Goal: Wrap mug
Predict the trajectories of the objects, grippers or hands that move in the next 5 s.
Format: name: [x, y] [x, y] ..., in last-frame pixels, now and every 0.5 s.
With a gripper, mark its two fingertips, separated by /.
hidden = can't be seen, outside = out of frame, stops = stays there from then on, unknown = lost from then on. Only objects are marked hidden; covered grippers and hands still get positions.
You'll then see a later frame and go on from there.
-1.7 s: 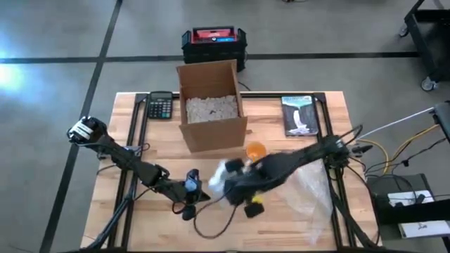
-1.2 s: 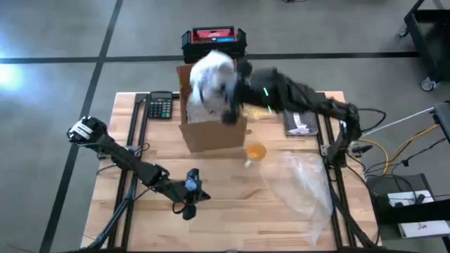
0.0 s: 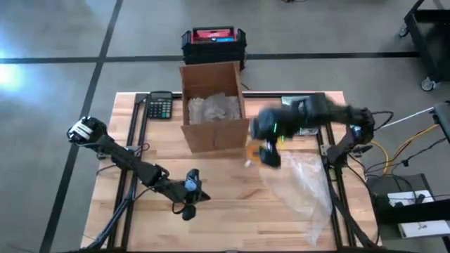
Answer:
clear bubble wrap sheet: [300, 189] [295, 192] [290, 195] [277, 199] [251, 204] [245, 201] [243, 198] [240, 195] [238, 191] [236, 191] [232, 187]
left gripper: [210, 197]/[210, 199] [211, 197]/[211, 199] [211, 197]/[211, 199] [212, 198]/[212, 200] [216, 200]/[216, 202] [214, 197]/[215, 204] [216, 188]/[217, 196] [221, 177]/[222, 182] [224, 164]/[226, 167] [208, 161]/[210, 163] [196, 157]/[198, 159]
right gripper: [252, 124]/[252, 135] [251, 153]/[251, 161] [250, 183]/[250, 187] [241, 197]/[242, 200] [222, 190]/[223, 193] [219, 166]/[219, 169] [229, 168]/[229, 171] [244, 190]/[244, 193] [254, 210]/[254, 213] [261, 216]/[261, 219] [259, 214]/[259, 217]

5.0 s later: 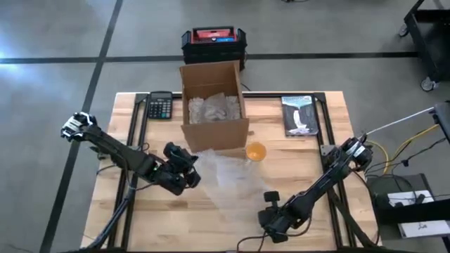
clear bubble wrap sheet: [232, 187] [232, 186] [231, 186] [231, 189] [229, 193] [226, 195] stops
orange and white mug: [255, 153] [255, 153] [255, 153] [255, 153] [255, 153] [255, 153] [255, 153] [255, 153] [243, 172] [231, 189] [229, 195]
left gripper: [196, 157]/[198, 159] [209, 177]/[209, 179] [200, 175]/[200, 177] [189, 173]/[191, 175] [183, 171]/[185, 173] [178, 166]/[181, 169] [179, 171]/[184, 176] stops
right gripper: [259, 214]/[259, 217] [257, 213]/[257, 215] [258, 214]/[258, 217] [259, 212]/[259, 214] [257, 207]/[257, 210] [255, 195]/[255, 200] [253, 170]/[253, 177] [250, 158]/[250, 163] [239, 174]/[239, 178] [228, 192]/[229, 196] [229, 188]/[231, 196]

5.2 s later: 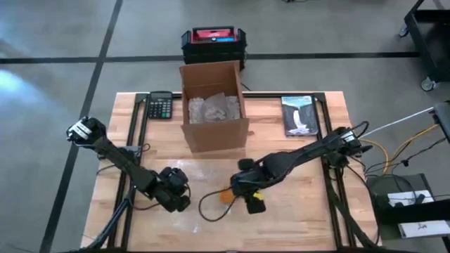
clear bubble wrap sheet: [226, 196] [226, 196] [225, 196] [220, 196] [205, 196] [203, 197] [209, 197] [212, 197] [209, 198] stops
left gripper: [180, 173]/[185, 178] [180, 173]/[185, 178] [180, 173]/[185, 178] [184, 176]/[188, 181] [205, 188]/[205, 190] [224, 185]/[224, 188] [232, 190]/[232, 192] [233, 190]/[233, 192] [231, 192]/[231, 194] [230, 196]/[230, 198] [231, 197]/[231, 199]
right gripper: [231, 183]/[234, 195] [268, 191]/[268, 201] [269, 193]/[269, 199] [258, 192]/[258, 195] [227, 189]/[227, 192] [225, 189]/[226, 193] [230, 189]/[232, 195] [238, 192]/[240, 201] [229, 192]/[230, 198] [228, 190]/[228, 194] [233, 187]/[233, 191]

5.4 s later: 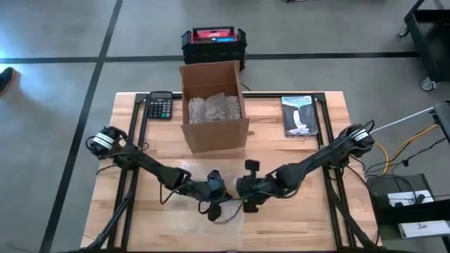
left gripper: [233, 197]/[233, 199] [233, 197]/[233, 199] [235, 197]/[235, 199] [236, 197]/[236, 199] [236, 196]/[236, 199] [236, 196]/[236, 198] [236, 196]/[236, 198] [236, 196]/[236, 198] [236, 196]/[236, 198] [234, 195]/[234, 197] [224, 190]/[224, 193]
right gripper: [237, 184]/[237, 188] [234, 190]/[234, 194] [234, 190]/[235, 193] [235, 189]/[235, 192] [235, 187]/[235, 190] [235, 184]/[235, 188] [235, 184]/[235, 188] [233, 189]/[233, 192] [231, 193]/[231, 197] [237, 188]/[238, 194] [243, 189]/[243, 194]

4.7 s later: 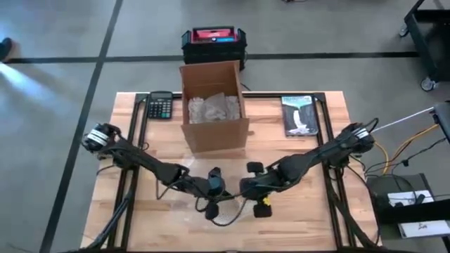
clear bubble wrap sheet: [213, 195] [216, 194] [219, 194] [224, 191] [231, 195] [232, 197] [233, 198] stops
left gripper: [233, 195]/[233, 197] [218, 188]/[219, 190] [203, 181]/[205, 183] [214, 185]/[214, 188] [238, 195]/[238, 197] [240, 196]/[240, 199] [227, 191]/[227, 196] [215, 187]/[215, 193] [229, 190]/[229, 193] [234, 193]/[234, 195] [236, 193]/[236, 195]
right gripper: [240, 186]/[240, 193] [244, 190]/[245, 195] [249, 194]/[249, 198] [250, 195]/[249, 198] [248, 196]/[247, 201] [240, 191]/[240, 194] [238, 191]/[238, 194] [237, 193]/[237, 195] [236, 192]/[236, 195] stops

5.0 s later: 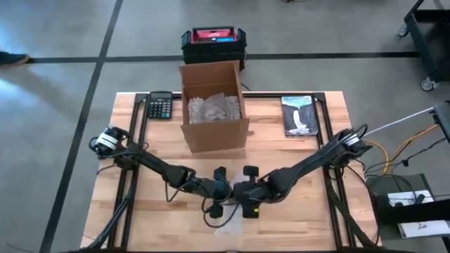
left gripper: [236, 193]/[236, 195] [230, 203]/[230, 206] [227, 209]/[226, 211] [231, 197]/[231, 199] [232, 197]/[232, 199] [233, 197]/[233, 199] [233, 198]/[233, 200] [233, 199]/[233, 201] [236, 201]/[235, 203] stops
right gripper: [233, 190]/[233, 193] [232, 192]/[232, 195] [230, 193]/[230, 196] [230, 192]/[230, 195] [231, 191]/[231, 195] [231, 191]/[232, 195] [228, 192]/[229, 195] [227, 189]/[227, 192] [233, 176]/[233, 179] [232, 189]/[232, 192] [232, 192]/[232, 195]

